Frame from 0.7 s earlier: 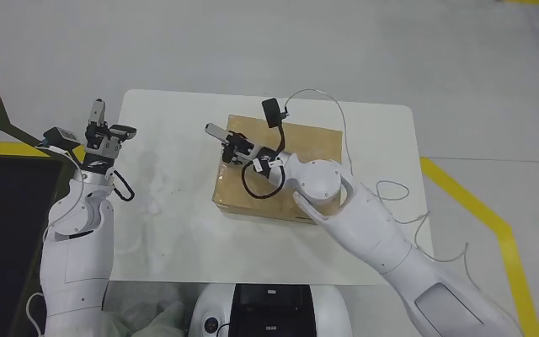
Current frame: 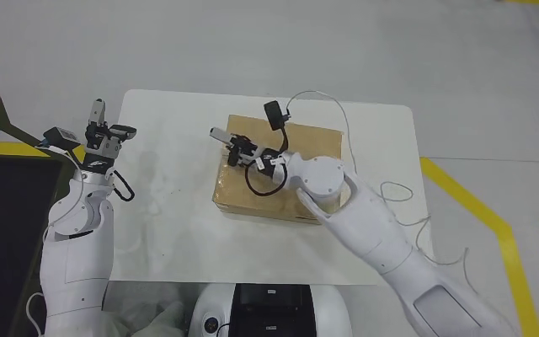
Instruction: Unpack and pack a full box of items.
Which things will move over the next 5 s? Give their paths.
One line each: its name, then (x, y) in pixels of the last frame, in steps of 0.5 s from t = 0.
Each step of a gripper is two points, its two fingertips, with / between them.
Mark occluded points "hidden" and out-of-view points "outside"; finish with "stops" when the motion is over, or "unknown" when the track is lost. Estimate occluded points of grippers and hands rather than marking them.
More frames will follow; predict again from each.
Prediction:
robot's right gripper: (211, 129)/(232, 155) (248, 133)/(266, 161) (284, 132)/(299, 162) (315, 136)/(329, 168) (347, 138)/(359, 172) (395, 127)/(395, 156) (400, 126)/(398, 152) (366, 129)/(363, 151) (314, 129)/(315, 149) (319, 137)/(324, 160) (315, 145)/(319, 168)

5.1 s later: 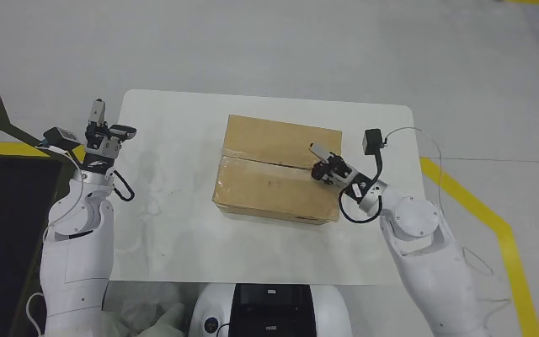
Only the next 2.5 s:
robot's right gripper: (311, 144)/(315, 167) (298, 140)/(302, 162) (327, 140)/(328, 165) (363, 140)/(357, 166) (404, 129)/(384, 153) (404, 129)/(384, 153)

